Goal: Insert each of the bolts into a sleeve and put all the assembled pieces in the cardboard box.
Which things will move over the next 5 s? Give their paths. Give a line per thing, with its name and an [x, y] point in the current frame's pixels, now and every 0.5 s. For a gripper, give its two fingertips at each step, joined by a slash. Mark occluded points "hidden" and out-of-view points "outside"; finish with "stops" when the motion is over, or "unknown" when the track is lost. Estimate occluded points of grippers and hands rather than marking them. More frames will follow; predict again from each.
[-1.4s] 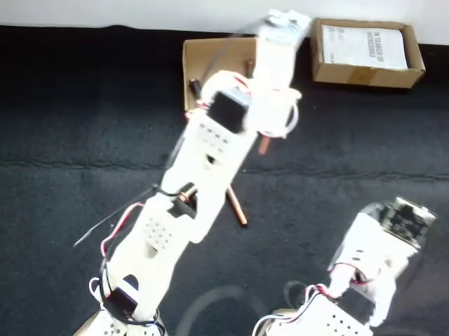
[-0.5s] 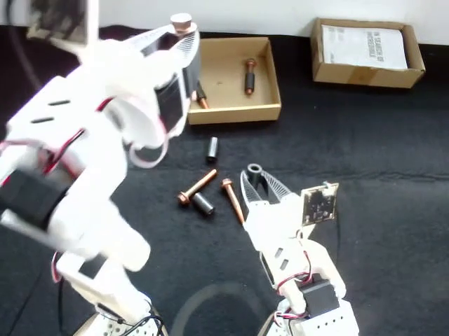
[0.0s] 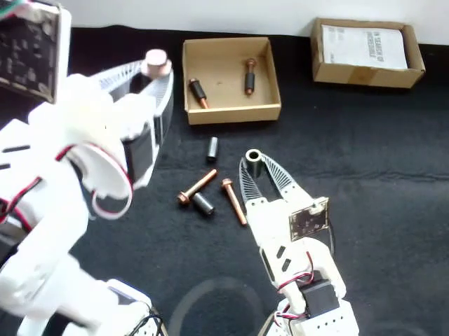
copper bolt: [159, 94] [192, 98] [226, 103] [253, 107] [257, 113] [260, 118] [263, 122] [263, 123] [261, 143] [267, 162] [274, 143]
black sleeve: [253, 162] [253, 161] [253, 161] [254, 161] [257, 161] [260, 160] [262, 160] [262, 160] [266, 160] [269, 158] [276, 139]
left gripper: [145, 64]/[168, 69] [181, 71]/[202, 77] [217, 77]/[236, 84] [247, 84]/[264, 91] [251, 90]/[268, 96] [255, 96]/[273, 102] [258, 102]/[276, 107] [259, 102]/[276, 108] [255, 125]/[272, 129] [248, 140]/[286, 152] [204, 157]/[232, 166]
right gripper: [243, 160]/[262, 156] [243, 160]/[262, 156] [243, 160]/[262, 155] [243, 160]/[262, 155] [247, 159]/[265, 154] [250, 158]/[268, 154] [253, 158]/[270, 154] [253, 158]/[270, 154] [257, 158]/[274, 155] [262, 158]/[281, 154] [267, 137]/[287, 134]

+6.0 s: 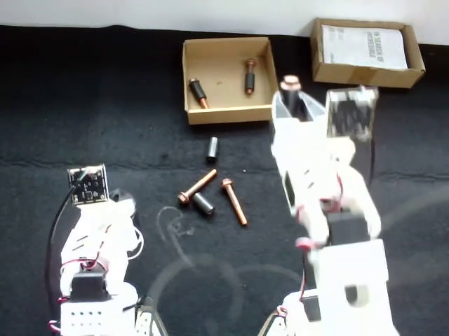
copper bolt: [289, 104] [270, 52] [237, 65] hidden hidden hidden hidden hidden hidden [214, 97] [214, 97]
black sleeve: [290, 99] [270, 44] hidden hidden hidden hidden hidden hidden hidden [214, 98] [214, 98]
left gripper: [118, 190]/[126, 195] [109, 200]/[118, 203] stops
right gripper: [277, 94]/[301, 94] [259, 44]/[279, 42] [228, 59]/[245, 57] [211, 87]/[227, 83] [208, 97]/[224, 93] [203, 120]/[223, 115] [200, 143]/[223, 137] [204, 151]/[222, 146] [209, 148]/[222, 145] [227, 144]/[241, 142] [272, 165]/[287, 165]

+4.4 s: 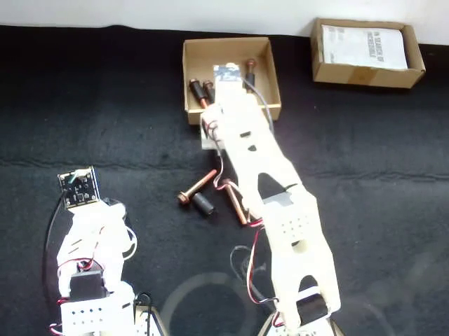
black sleeve: hidden hidden hidden hidden [391, 218] [412, 223] [421, 228] stops
left gripper: [109, 200]/[118, 203] [106, 199]/[116, 203] [104, 199]/[113, 202] [102, 198]/[111, 202] [117, 170]/[127, 174] [183, 163]/[196, 166] [209, 177]/[227, 176] [213, 186]/[239, 183] [216, 189]/[239, 186] [219, 190]/[238, 188] [220, 189]/[233, 187]
right gripper: [217, 140]/[232, 138] [263, 161]/[277, 161] [309, 181]/[323, 184] [354, 202]/[369, 207] [379, 209]/[396, 215] [405, 213]/[420, 224] [415, 217]/[430, 229] stops

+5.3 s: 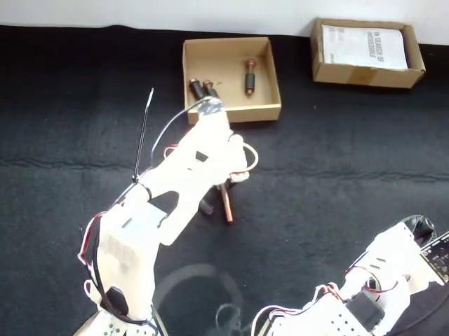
black sleeve: [422, 228] [363, 192] [309, 180] [293, 179] [287, 179] stops
copper bolt: [225, 198] [248, 175] [265, 115] [264, 84] [234, 87] [223, 95] [240, 109] [257, 123] [287, 136] [296, 147] [291, 155]
left gripper: [217, 186]/[230, 185] [246, 158]/[257, 160] [261, 93]/[275, 96] [255, 58]/[274, 62] [218, 61]/[242, 66] [204, 69]/[231, 75] [228, 87]/[249, 92] [251, 104]/[268, 109] [285, 113]/[301, 121] [295, 125]/[311, 134] [290, 134]/[305, 143]
right gripper: [416, 218]/[431, 230] [353, 182]/[372, 189] [299, 173]/[318, 176] [283, 172]/[302, 174] [278, 173]/[296, 174] stops

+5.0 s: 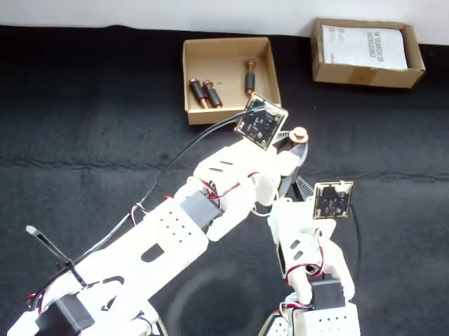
black sleeve: [284, 180] [284, 176] [284, 174] [285, 173] [288, 173] [290, 172] [290, 170] stops
copper bolt: [291, 155] [286, 148] [282, 146] [281, 149] [291, 137] [289, 140] [287, 143] [285, 148] [283, 162] [284, 171] [285, 173]
left gripper: [290, 134]/[305, 143] [284, 126]/[300, 134] [279, 124]/[294, 133] [277, 127]/[293, 135] [289, 114]/[305, 122] [286, 118]/[303, 125] [283, 121]/[300, 128] [280, 127]/[297, 134] [276, 142]/[297, 150] [266, 144]/[308, 163] [230, 142]/[261, 158]
right gripper: [275, 174]/[293, 174] [275, 171]/[293, 169] [276, 168]/[293, 166] [276, 167]/[294, 165] [279, 168]/[296, 166] [280, 166]/[297, 163] [280, 164]/[297, 162] [279, 162]/[296, 160] stops

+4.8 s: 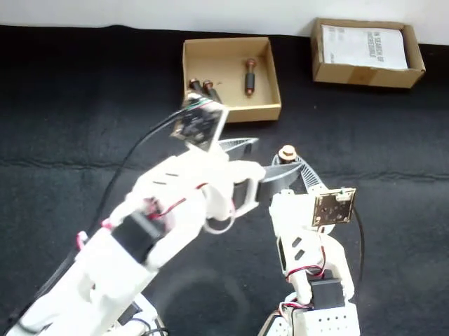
black sleeve: [287, 165] [287, 172] [295, 147] [282, 114] [270, 80] hidden hidden hidden [262, 91] stops
copper bolt: [285, 171] [286, 177] [293, 153] [282, 120] [270, 86] [257, 80] hidden hidden [263, 94] stops
copper bolt with black sleeve: [250, 77] [250, 77] [250, 77] [250, 77] [250, 77] [250, 77] [230, 75] [219, 72] stops
left gripper: [257, 141]/[302, 165] [189, 144]/[198, 148] [126, 165]/[133, 168] [119, 179]/[127, 181] [112, 193]/[121, 195] [109, 198]/[119, 200] stops
right gripper: [276, 159]/[297, 158] [276, 165]/[297, 165] [283, 139]/[305, 139] [272, 108]/[292, 108] [261, 78]/[279, 77] [249, 76]/[266, 74] [243, 85]/[269, 81] [228, 93]/[257, 87] [209, 145]/[232, 135] [202, 191]/[222, 178] [201, 206]/[219, 193]

